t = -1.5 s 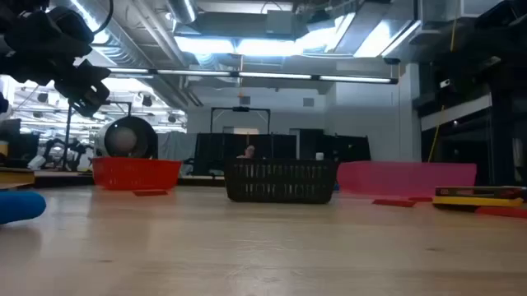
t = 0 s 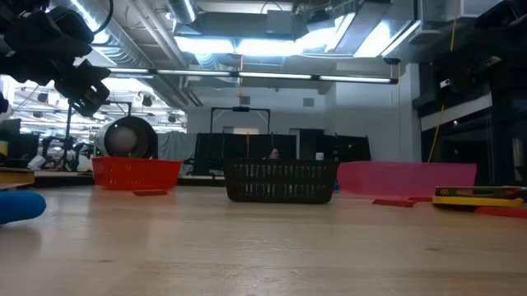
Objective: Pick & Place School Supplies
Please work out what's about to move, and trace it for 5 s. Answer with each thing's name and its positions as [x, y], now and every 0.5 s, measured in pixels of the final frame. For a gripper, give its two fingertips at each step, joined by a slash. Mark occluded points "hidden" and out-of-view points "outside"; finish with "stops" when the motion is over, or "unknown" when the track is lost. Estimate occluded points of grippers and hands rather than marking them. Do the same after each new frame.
robot's left gripper: [108, 75]/[91, 55] [108, 75]/[91, 55] [108, 75]/[91, 55] [139, 27]/[130, 3] outside outside outside outside outside [66, 17]/outside [116, 97]/[105, 75]
robot's right gripper: [467, 14]/[434, 37] outside/[421, 31] [429, 14]/[423, 47] [423, 9]/[417, 40] outside/[422, 9] outside outside outside outside outside outside

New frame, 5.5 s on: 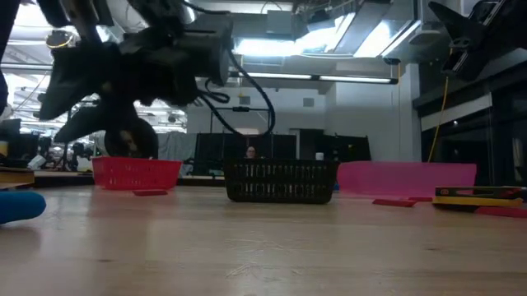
yellow crayon box: [8, 177] [8, 177] [8, 177] [7, 174] [5, 173] [2, 161] [78, 152] [139, 143] [135, 133] [130, 125] [123, 135]
robot's left gripper: [59, 137]/[47, 119] [62, 159]/[50, 143] [69, 167]/[56, 153] [45, 168]/[29, 154] [43, 166]/[32, 156] [10, 151]/[10, 151] [79, 121]/[79, 121] [164, 95]/[164, 95] [165, 88]/[165, 88] [138, 94]/[138, 94] [136, 100]/[136, 100]
robot's right gripper: outside outside outside outside outside outside outside outside outside/[420, 2] outside/[418, 6] outside/[418, 6]

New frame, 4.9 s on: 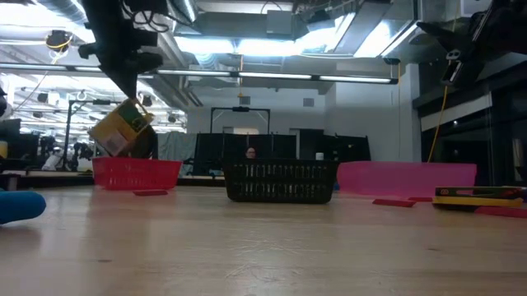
yellow crayon box: [121, 127] [132, 167] [132, 171] [133, 174] stops
robot's left gripper: [134, 98]/[134, 98] [141, 115]/[145, 117] [232, 42]/[235, 23] [254, 90]/[262, 87] [270, 95]/[277, 98] [231, 44]/[235, 45] [211, 3]/[215, 1] [201, 7]/[204, 5] [133, 11]/[133, 8] [123, 22]/[122, 20] [121, 22]/[121, 20]
robot's right gripper: outside/[418, 6] outside/[418, 7] outside/[418, 7] outside/[416, 13] outside/[414, 8] outside [341, 103]/[330, 93] [335, 147]/[325, 136] [326, 139]/[315, 129] [331, 161]/[321, 152] [332, 163]/[326, 156]

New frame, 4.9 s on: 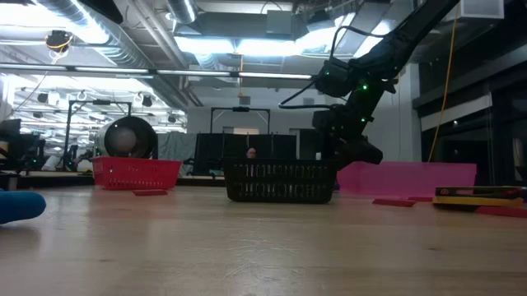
pink plastic bin: [406, 179] [406, 179] [406, 179] [408, 179] [439, 174] [456, 171] stops
robot's right gripper: [333, 163]/[325, 156] [334, 166]/[329, 161] [332, 166]/[327, 161] [332, 169]/[327, 165] [332, 174]/[331, 173] [322, 162]/[322, 162] [324, 165]/[321, 160] [328, 169]/[324, 163] [326, 173]/[322, 168] [323, 174]/[323, 174] [314, 144]/[314, 144]

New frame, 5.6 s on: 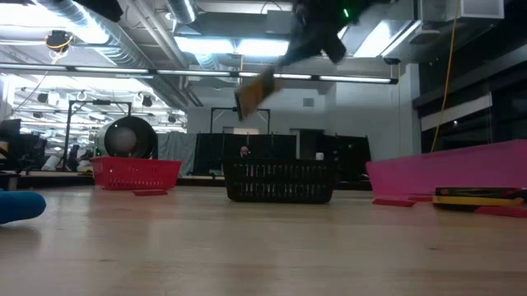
yellow crayon box: [256, 92] [222, 37] [213, 18] [209, 8] [191, 32] [164, 78] [137, 125] [140, 142] [132, 164] [134, 172] [134, 172]
robot's left gripper: [119, 21]/[121, 16] [166, 24]/[174, 17] [206, 12]/[216, 9] [212, 16]/[214, 16] [157, 54]/[158, 54] [134, 102]/[135, 102] [139, 136]/[140, 135] [141, 149]/[144, 148] [164, 116]/[169, 113] outside outside
robot's right gripper: [279, 52]/[279, 52] outside outside outside outside outside outside outside outside outside [513, 19]/[501, 40]

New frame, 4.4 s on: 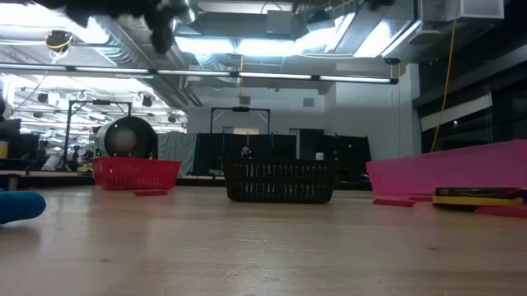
yellow crayon box: [479, 197] [479, 197] [479, 197] [482, 196] [485, 195] [467, 177] [366, 89] [265, 1] [231, 14] [196, 27] [149, 95]
flat red eraser: [394, 202] [394, 202] [394, 202] [394, 202] [394, 202] [392, 202] [383, 203] [375, 203] stops
robot's left gripper: [196, 0]/outside outside outside [171, 8]/[171, 4] [171, 6]/[170, 1] [169, 9]/[169, 5] outside outside outside [216, 19]/[216, 18] [150, 105]/[150, 105]
robot's right gripper: outside [476, 7]/[473, 28] [513, 100]/[496, 104] [490, 152]/[479, 145] [479, 178]/[473, 168] [465, 136]/[465, 135] outside outside outside outside outside

